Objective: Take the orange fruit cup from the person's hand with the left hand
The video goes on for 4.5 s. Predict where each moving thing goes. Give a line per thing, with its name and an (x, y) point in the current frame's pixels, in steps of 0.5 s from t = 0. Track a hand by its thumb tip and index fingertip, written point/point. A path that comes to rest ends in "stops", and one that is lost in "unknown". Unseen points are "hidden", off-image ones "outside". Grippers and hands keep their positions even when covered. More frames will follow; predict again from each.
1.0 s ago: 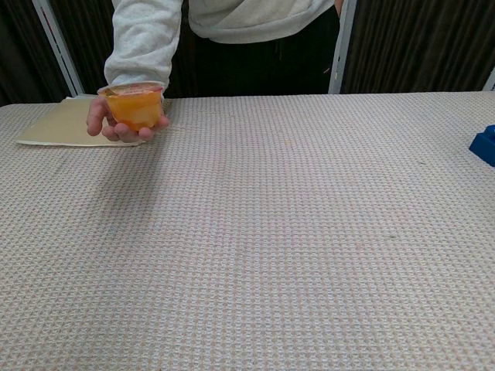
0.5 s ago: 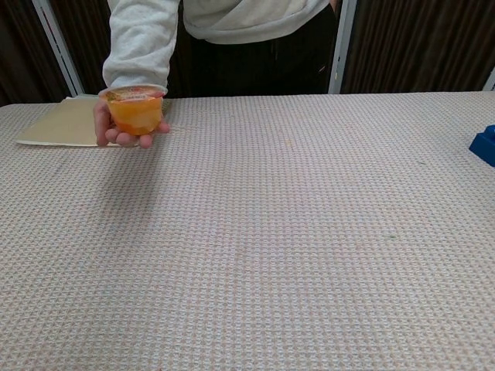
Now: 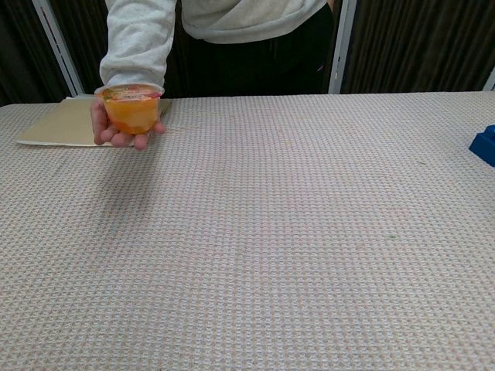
orange fruit cup: (131, 108) (126, 107) (126, 106) (135, 105) (135, 108) (143, 72) (65, 45) (0, 162) (18, 202) (41, 195)
left robot hand: outside outside (77, 100)/(119, 45) (127, 121)/(162, 78) (132, 124)/(160, 87) (143, 93)/(166, 46) (62, 71)/(43, 17) (0, 184)/(22, 140) (2, 223)/(48, 172) outside
human hand on the right: (99, 142)/(105, 139) (93, 141)/(99, 140) (93, 140)/(99, 138) (100, 141)/(109, 138) (101, 148)/(113, 145) (100, 148)/(116, 146) (88, 151)/(119, 153) (80, 143)/(114, 150) (80, 137)/(115, 143) (77, 133)/(111, 138)

